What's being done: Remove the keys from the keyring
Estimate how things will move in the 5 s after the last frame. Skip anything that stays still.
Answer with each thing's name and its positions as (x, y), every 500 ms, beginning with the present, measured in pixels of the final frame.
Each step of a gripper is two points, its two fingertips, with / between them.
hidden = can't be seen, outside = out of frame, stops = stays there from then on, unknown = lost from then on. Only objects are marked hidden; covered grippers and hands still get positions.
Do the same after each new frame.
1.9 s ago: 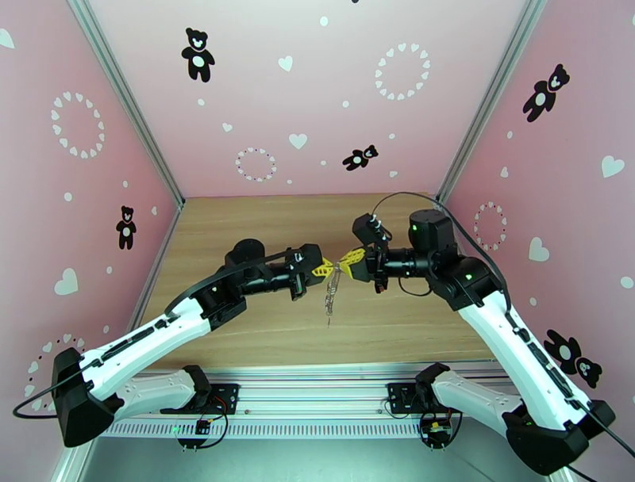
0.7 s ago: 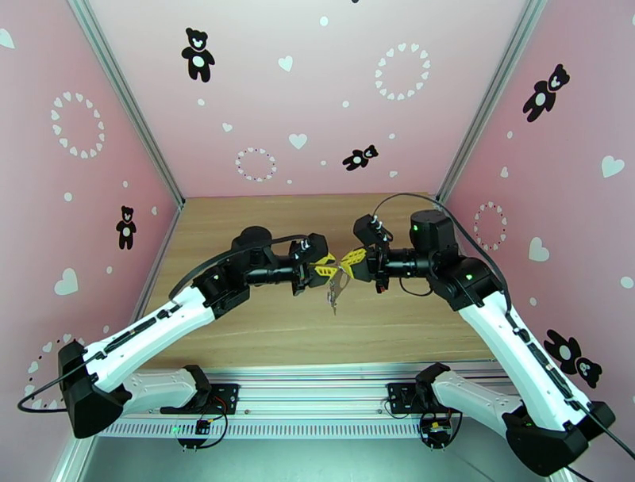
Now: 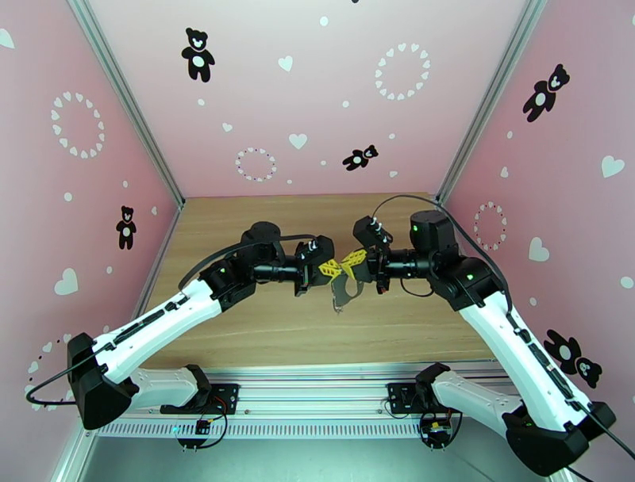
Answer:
flat metal key holder with rings: (345, 288) (337, 285) (330, 291) (330, 296) (334, 295) stops
small silver key: (343, 264) (344, 265) (337, 272) (337, 275) (339, 277) stops
small silver key: (338, 310) (334, 309) (327, 320) (326, 323) (337, 315) (326, 319) (331, 316) (336, 314) (337, 316) (338, 318) (336, 322)
right gripper: (340, 264)/(341, 261) (343, 265)/(344, 262) (346, 270)/(348, 257) (345, 277)/(348, 255) (340, 282)/(341, 263) (338, 278)/(338, 268) (339, 277)/(339, 270) stops

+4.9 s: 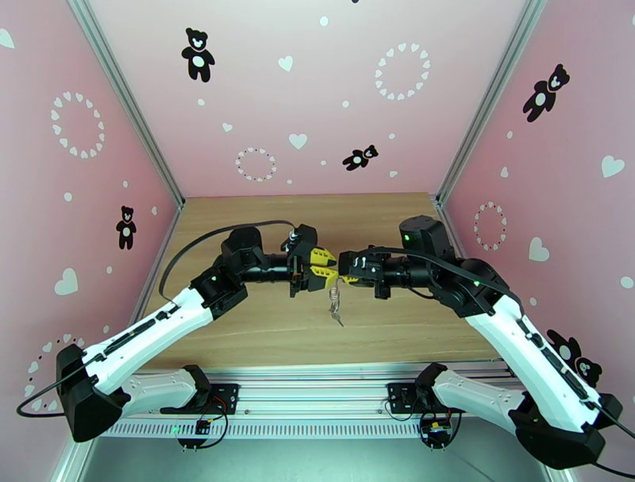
flat metal key holder with rings: (335, 298) (333, 299) (336, 297) (348, 294) (345, 288) (329, 272) (311, 259) (309, 254) (315, 242) (323, 227) (327, 231)
small silver key: (338, 319) (329, 326) (332, 317) (348, 321) (356, 306) (335, 297) (314, 287) (317, 282) (324, 272) (333, 259) (336, 262)
left gripper: (338, 275)/(336, 261) (335, 282)/(333, 271) (339, 284)/(338, 276) (338, 282)/(337, 278) (335, 278)/(334, 275) (321, 263)/(320, 260) (306, 251)/(305, 248) (303, 245)/(302, 242) (307, 233)/(306, 229) (313, 219)/(311, 215) (316, 222)/(315, 218)
right gripper: (340, 278)/(340, 274) (339, 281)/(339, 277) (339, 281)/(339, 277) (340, 281)/(340, 277) (345, 282)/(345, 278) (352, 283)/(352, 279) (354, 286)/(354, 282) (348, 284)/(349, 278) (338, 280)/(341, 269) (323, 277)/(330, 260) (329, 267)/(339, 252)

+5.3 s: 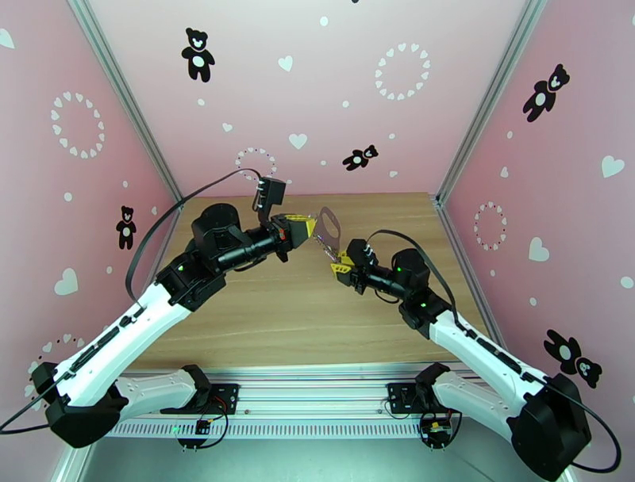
flat metal key holder with rings: (326, 231) (325, 227) (322, 227) (310, 236) (318, 264) (319, 273) (314, 287) (321, 283) (327, 283) (325, 290) (319, 294)
small silver key: (337, 263) (338, 261) (339, 260) (341, 258) (341, 252) (341, 260) (334, 267) (332, 271) stops
left gripper: (316, 221)/(315, 217) (314, 218)/(312, 214) (308, 220)/(306, 216) (290, 232)/(287, 229) (273, 263)/(265, 260) (274, 278)/(260, 271) (299, 279)/(285, 264) (317, 284)/(305, 264) (324, 283)/(313, 264) stops
right gripper: (330, 265)/(338, 255) (330, 265)/(338, 255) (332, 263)/(339, 254) (337, 259)/(341, 254) (338, 250)/(340, 247) (338, 257)/(340, 254) (332, 263)/(334, 260) (329, 265)/(331, 262) stops

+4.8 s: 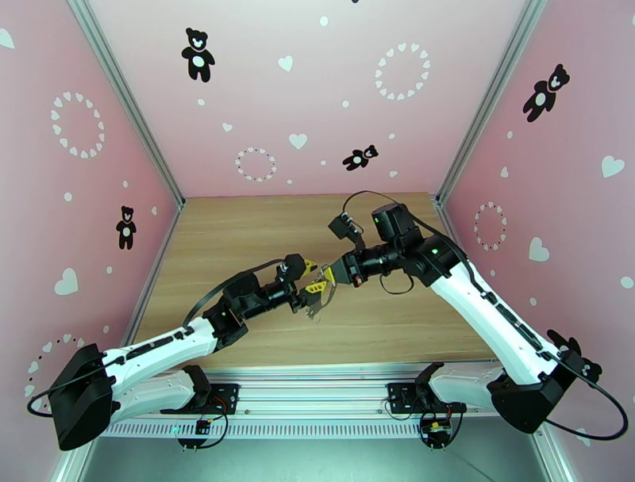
flat metal key holder with rings: (321, 294) (316, 295) (319, 282) (319, 281) (316, 276) (316, 270) (316, 270) (315, 272) (314, 272) (313, 272) (316, 279)
small silver key: (330, 277) (330, 275) (325, 271) (322, 268) (323, 264) (324, 261) (325, 262) (326, 263) (326, 265) (327, 270) (330, 283)
left gripper: (326, 283)/(317, 265) (326, 282)/(319, 265) (327, 281)/(319, 263) (325, 276)/(316, 258) (324, 268)/(316, 256) (324, 265)/(319, 256) (324, 264)/(320, 256) (323, 265)/(320, 260) (322, 267)/(320, 263) (322, 268)/(320, 264) (327, 276)/(324, 271)
right gripper: (325, 270)/(327, 267) (325, 268)/(327, 265) (321, 264)/(323, 261) (319, 261)/(321, 258) (320, 257)/(322, 254) (321, 254)/(323, 252) (323, 255)/(325, 252) (324, 257)/(326, 253) (326, 262)/(329, 257) (332, 275)/(339, 264) (333, 276)/(337, 260)

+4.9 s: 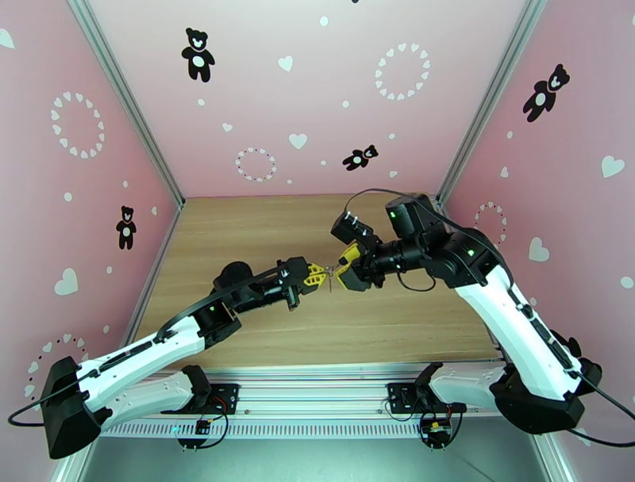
right gripper: (334, 275)/(339, 259) (326, 279)/(328, 266) (328, 281)/(332, 269) (329, 269)/(334, 259) (323, 267)/(329, 258) (324, 267)/(329, 260) (323, 267)/(328, 261) (320, 267)/(326, 261) (323, 265)/(327, 260) (323, 261)/(326, 256) (323, 256)/(325, 252)

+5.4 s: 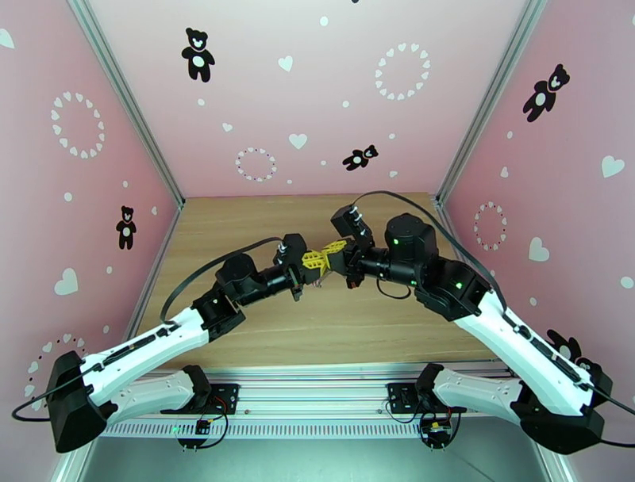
flat metal key holder with rings: (317, 271) (318, 271) (321, 277) (322, 283) (323, 281) (323, 278) (323, 275) (323, 273) stops
small silver key: (323, 275) (329, 273) (334, 277) (334, 285) (335, 283) (336, 277) (337, 271) (337, 266) (335, 270) (333, 275) (334, 267)
left gripper: (326, 261)/(324, 255) (328, 267)/(327, 261) (330, 276)/(329, 271) (330, 283)/(329, 277) (331, 281)/(330, 275) (331, 277)/(330, 271) (332, 272)/(330, 267) (332, 270)/(330, 265) stops
right gripper: (322, 253)/(324, 249) (329, 260)/(336, 248) (336, 270)/(343, 255) (334, 276)/(338, 264) (332, 276)/(336, 267) (333, 276)/(337, 265) (333, 275)/(338, 262) (332, 274)/(338, 259) (331, 270)/(334, 259) stops

